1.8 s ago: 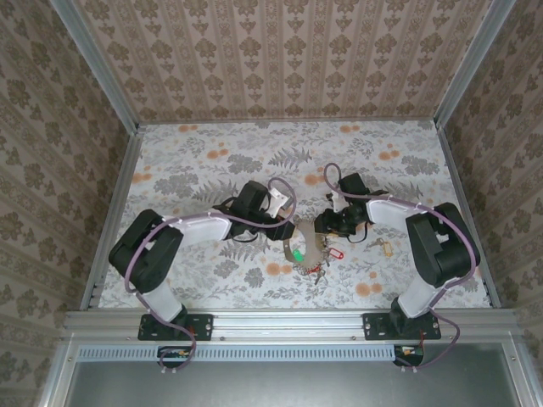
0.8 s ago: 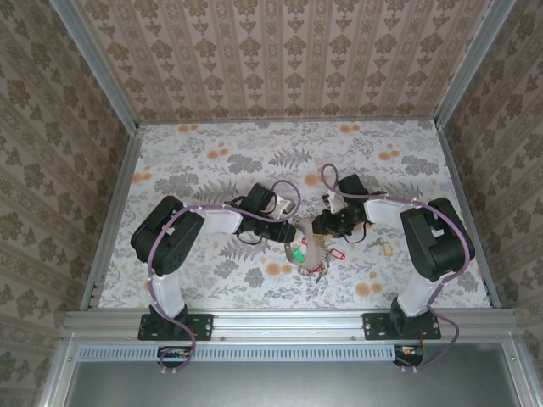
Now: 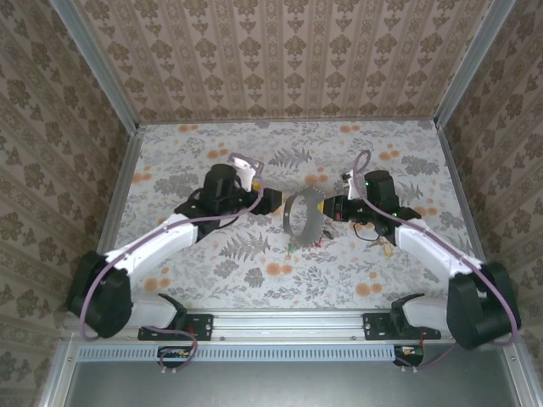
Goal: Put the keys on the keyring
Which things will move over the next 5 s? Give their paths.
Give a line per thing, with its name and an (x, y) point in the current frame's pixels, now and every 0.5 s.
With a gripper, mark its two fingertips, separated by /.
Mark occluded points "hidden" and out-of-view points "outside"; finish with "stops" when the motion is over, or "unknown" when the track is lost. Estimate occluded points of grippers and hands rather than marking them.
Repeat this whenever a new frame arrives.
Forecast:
large metal keyring plate with tagged keys: (305, 219) (306, 185) (303, 181) (302, 176) (294, 168) (287, 175) stops
robot's left gripper: (262, 187)/(281, 194) (253, 175)/(271, 177) (278, 171)/(284, 172) (289, 169)/(289, 169) (281, 159)/(281, 159) (272, 168)/(272, 168) (277, 170)/(277, 170) stops
robot's right gripper: (319, 207)/(320, 207) (325, 179)/(325, 179) (321, 174)/(322, 174) (321, 169)/(321, 169) (330, 178)/(339, 176) (306, 209)/(310, 203) (281, 217)/(284, 211) (281, 211)/(285, 206) (279, 208)/(283, 203) (279, 205)/(283, 200) (279, 200)/(283, 196)

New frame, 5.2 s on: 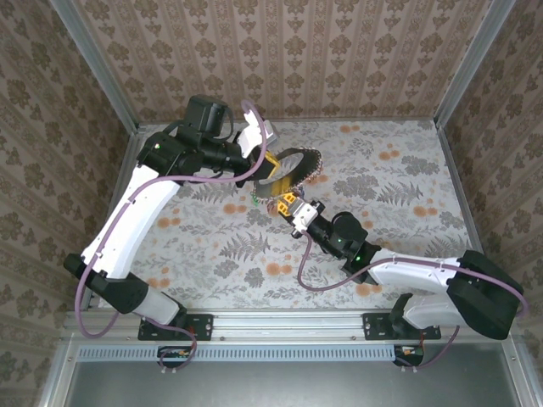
large metal keyring plate with tagged keys: (288, 175) (288, 173) (286, 172) (280, 171) (281, 182) (288, 204) (296, 220) (295, 228) (288, 242) (292, 239) (296, 236)
robot's left gripper: (279, 167)/(279, 167) (279, 165)/(279, 165) (277, 164)/(277, 164) (269, 160)/(269, 161) (267, 171)/(271, 171) (274, 206)/(279, 205) (269, 218)/(279, 215) (254, 202)/(266, 203) (245, 200)/(258, 204) (266, 205)/(272, 213) (290, 215)/(290, 222)
robot's right gripper: (279, 199)/(282, 195) (280, 195)/(283, 192) (282, 194)/(283, 193) (287, 193)/(287, 193) (296, 196)/(296, 196) (303, 211)/(303, 211) (306, 220)/(306, 219) (302, 229)/(302, 228) (296, 250)/(296, 249) (304, 238)/(304, 237) (299, 226)/(299, 226)

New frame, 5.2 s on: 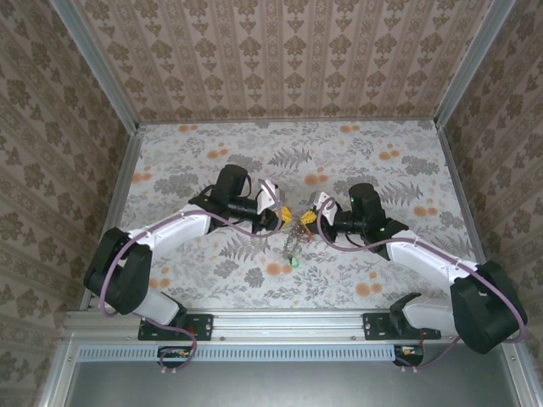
large metal keyring plate with tagged keys: (298, 235) (296, 232) (294, 234) (287, 234) (283, 235) (287, 235) (298, 232) (292, 233) (286, 234) (291, 235) (291, 235)
robot's left gripper: (290, 218)/(291, 221) (291, 231)/(291, 234) (292, 235)/(291, 239) (294, 232)/(294, 236) (296, 236)/(296, 238) (292, 233)/(292, 235) (298, 247)/(297, 248) (288, 228)/(288, 230) (286, 219)/(286, 223) (295, 226)/(294, 230) (296, 230)/(295, 233)
robot's right gripper: (301, 221)/(301, 220) (297, 229)/(297, 229) (296, 232)/(296, 232) (297, 237)/(297, 236) (297, 238)/(297, 238) (303, 234)/(303, 233) (303, 226)/(304, 226) (298, 229)/(298, 228) stops

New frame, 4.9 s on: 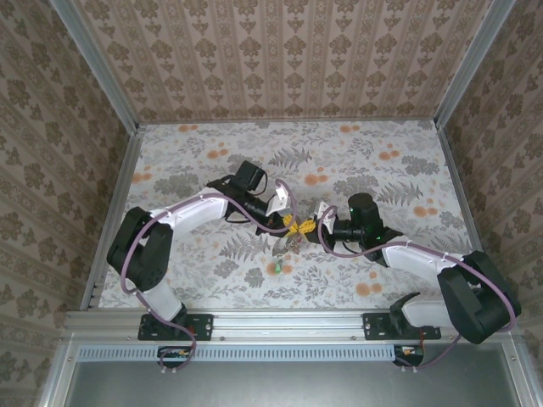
robot's left gripper: (296, 229)/(295, 233) (296, 227)/(296, 231) (295, 222)/(294, 227) (298, 227)/(297, 232) (298, 229)/(298, 229) (297, 224)/(297, 224) (298, 222)/(298, 222) (298, 223)/(298, 226) stops

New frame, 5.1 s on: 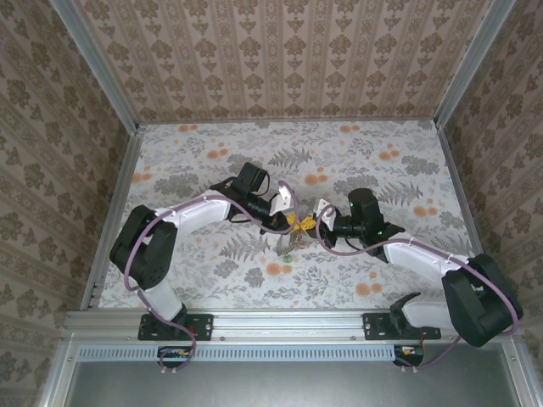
key with yellow tag: hidden hidden hidden (384, 247) (384, 247) (384, 247) (384, 247) (383, 248) (381, 247) (377, 245) (372, 244)
robot's right gripper: (301, 226)/(301, 225) (301, 226)/(301, 226) (311, 223)/(316, 213) (351, 204)/(363, 203) (380, 223)/(392, 231) (384, 234)/(394, 242) (383, 235)/(391, 243) (381, 237)/(388, 243) (381, 237)/(386, 243) (382, 239)/(386, 242) (383, 242)/(384, 242)

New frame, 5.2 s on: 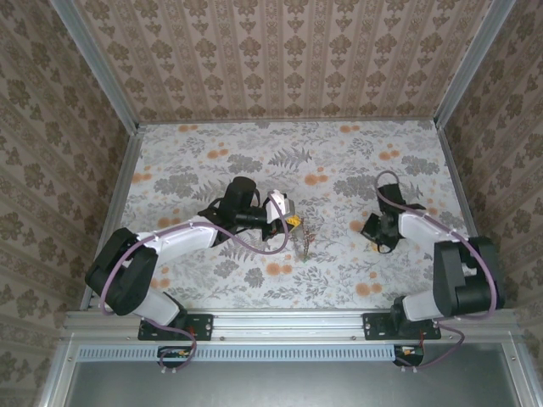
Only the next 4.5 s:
key with yellow tag: (371, 243) (346, 240) (344, 237) stops
robot's right gripper: (370, 238)/(371, 238) (341, 237)/(347, 237) (340, 228)/(353, 231) (341, 232)/(350, 235) (340, 230)/(344, 232) stops

